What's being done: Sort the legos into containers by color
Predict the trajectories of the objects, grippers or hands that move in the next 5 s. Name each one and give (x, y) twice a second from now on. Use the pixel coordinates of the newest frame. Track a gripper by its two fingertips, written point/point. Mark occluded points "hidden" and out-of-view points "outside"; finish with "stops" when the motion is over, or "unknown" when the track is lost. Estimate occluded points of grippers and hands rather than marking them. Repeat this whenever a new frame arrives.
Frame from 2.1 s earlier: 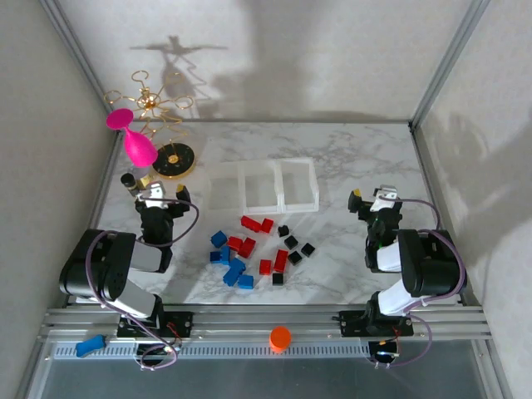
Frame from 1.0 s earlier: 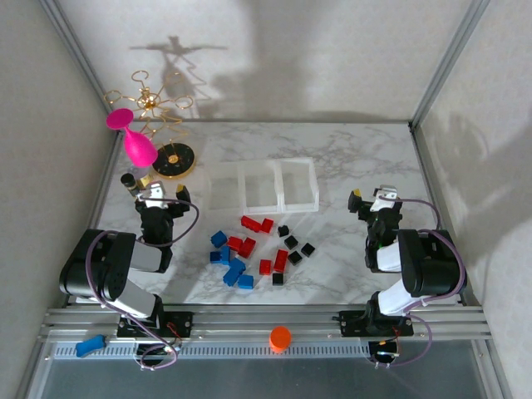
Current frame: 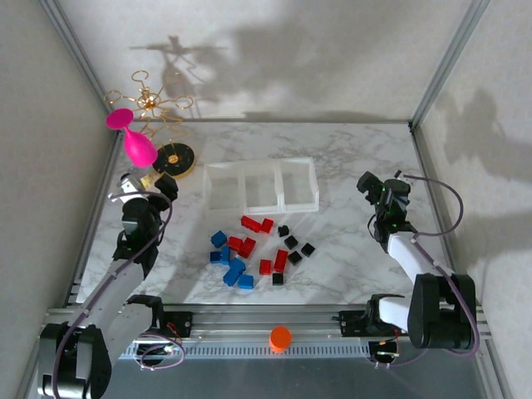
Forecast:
robot's left gripper: (140, 192)/(162, 175) (172, 212)/(192, 197) (226, 225)/(250, 217) (245, 223)/(267, 218) (241, 226)/(262, 219) (242, 224)/(259, 218) (244, 226)/(257, 221) (249, 225)/(255, 223) (255, 223)/(261, 222) (226, 193)/(232, 191) (218, 178)/(223, 177)
robot's right gripper: (370, 176)/(392, 193) (327, 197)/(352, 205) (299, 224)/(324, 226) (298, 229)/(322, 231) (301, 226)/(325, 230) (302, 226)/(326, 230) (302, 227)/(325, 231) (301, 227)/(324, 231) (298, 226)/(321, 229) (284, 218)/(304, 218) (284, 214)/(304, 215)

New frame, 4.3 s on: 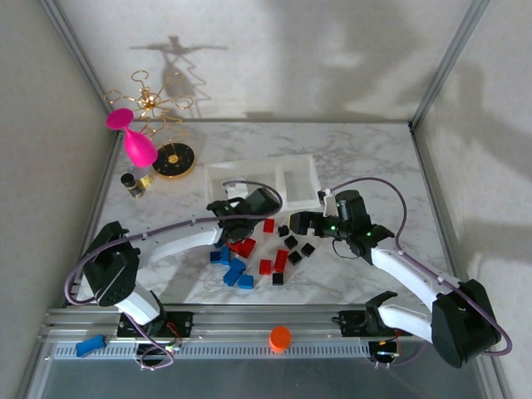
robot's left gripper: (243, 206)/(249, 204) (217, 180)/(222, 178) (216, 175)/(229, 172) (229, 185)/(245, 183) (249, 231)/(266, 233) (245, 238)/(261, 240) (242, 237)/(258, 239) (248, 240)/(258, 241) (247, 239)/(257, 240) (238, 202)/(248, 201) (225, 171)/(233, 168)
robot's right gripper: (290, 221)/(311, 222) (284, 215)/(303, 216) (284, 213)/(304, 215) (287, 216)/(308, 218) (293, 232)/(314, 235) (294, 236)/(315, 238) (294, 236)/(315, 239) (294, 236)/(316, 239) (294, 235)/(316, 238) (287, 223)/(308, 225) (283, 216)/(304, 219)

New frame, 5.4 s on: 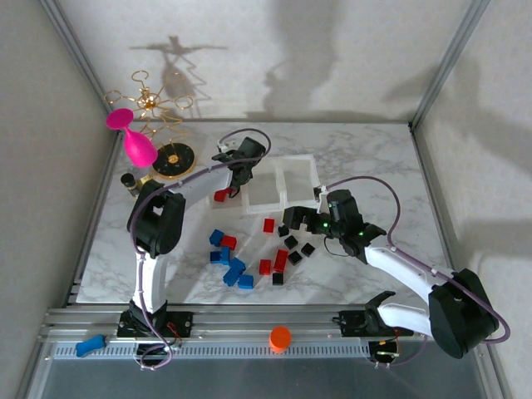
small red lego brick: (269, 225) (269, 225) (269, 225) hidden hidden hidden hidden hidden hidden hidden (235, 192)
robot's left gripper: (224, 172)/(238, 169) (221, 170)/(237, 165) (248, 215)/(265, 213) (257, 230)/(273, 229) (261, 227)/(275, 227) (262, 227)/(271, 227) (261, 230)/(270, 230) (239, 189)/(248, 187) (223, 181)/(231, 178) (220, 175)/(235, 171) (227, 218)/(245, 215)
robot's right gripper: (284, 215)/(305, 218) (290, 209)/(312, 212) (299, 224)/(320, 227) (299, 228)/(319, 230) (299, 228)/(319, 230) (299, 228)/(319, 230) (296, 225)/(316, 227) (285, 218)/(303, 220) (283, 217)/(301, 220) (285, 210)/(304, 213) (288, 220)/(308, 221)

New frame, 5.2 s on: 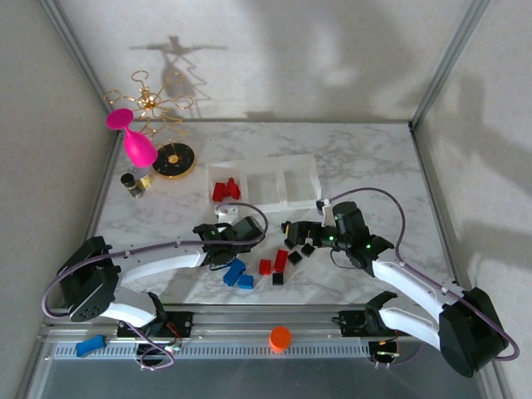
robot's left gripper: (225, 235)/(243, 233) (219, 241)/(239, 238) (225, 238)/(244, 235) (229, 238)/(249, 235) (225, 238)/(247, 235) (232, 237)/(245, 236) (225, 217)/(238, 214) (214, 178)/(227, 175) (214, 176)/(232, 173) (221, 179)/(240, 175) (241, 230)/(260, 228)
robot's right gripper: (288, 230)/(308, 231) (288, 231)/(308, 232) (288, 231)/(308, 233) (288, 230)/(309, 232) (289, 229)/(309, 231) (289, 229)/(309, 231) (284, 223)/(303, 224) (274, 206)/(292, 208) (273, 206)/(292, 207) (279, 209)/(298, 210) (292, 234)/(313, 236)

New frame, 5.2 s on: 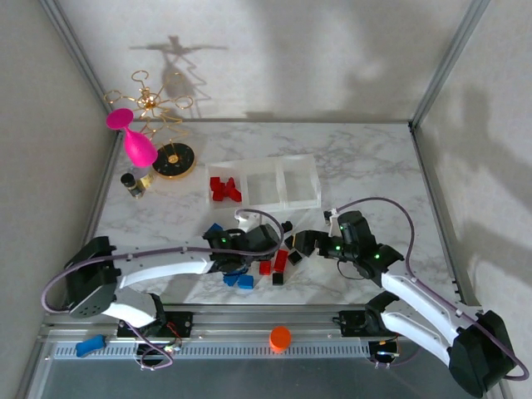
small red lego brick: (265, 267) hidden hidden hidden hidden hidden hidden hidden hidden (229, 195) (229, 195)
robot's left gripper: (249, 242)/(268, 241) (255, 260)/(271, 261) (259, 262)/(275, 263) (255, 264)/(269, 265) (261, 262)/(270, 263) (246, 233)/(255, 232) (224, 183)/(233, 181) (219, 177)/(233, 174) (239, 193)/(254, 190) (264, 240)/(281, 238) (271, 261)/(289, 262)
robot's right gripper: (295, 240)/(316, 243) (297, 246)/(318, 250) (298, 245)/(319, 250) (298, 246)/(319, 250) (297, 245)/(319, 249) (294, 234)/(315, 236) (284, 219)/(304, 214) (283, 223)/(304, 215) (287, 225)/(309, 218) (302, 237)/(325, 238) (312, 245)/(336, 252)

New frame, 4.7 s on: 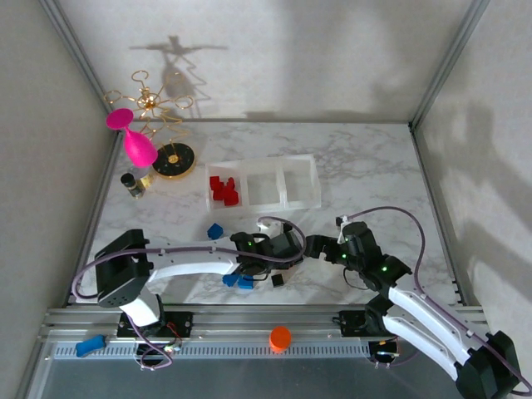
robot's left gripper: (269, 253)/(287, 253) (274, 263)/(292, 264) (279, 262)/(295, 263) (262, 262)/(277, 263) (262, 252)/(279, 254) (268, 251)/(277, 252) (257, 224)/(267, 224) (231, 184)/(240, 181) (221, 177)/(233, 173) (218, 178)/(236, 172) (227, 222)/(255, 217)
robot's right gripper: (307, 242)/(331, 246) (312, 245)/(336, 252) (312, 244)/(336, 251) (311, 244)/(335, 251) (311, 243)/(335, 250) (311, 243)/(335, 250) (302, 240)/(326, 243) (288, 227)/(309, 229) (287, 227)/(309, 228) (294, 227)/(318, 228) (296, 246)/(319, 248)

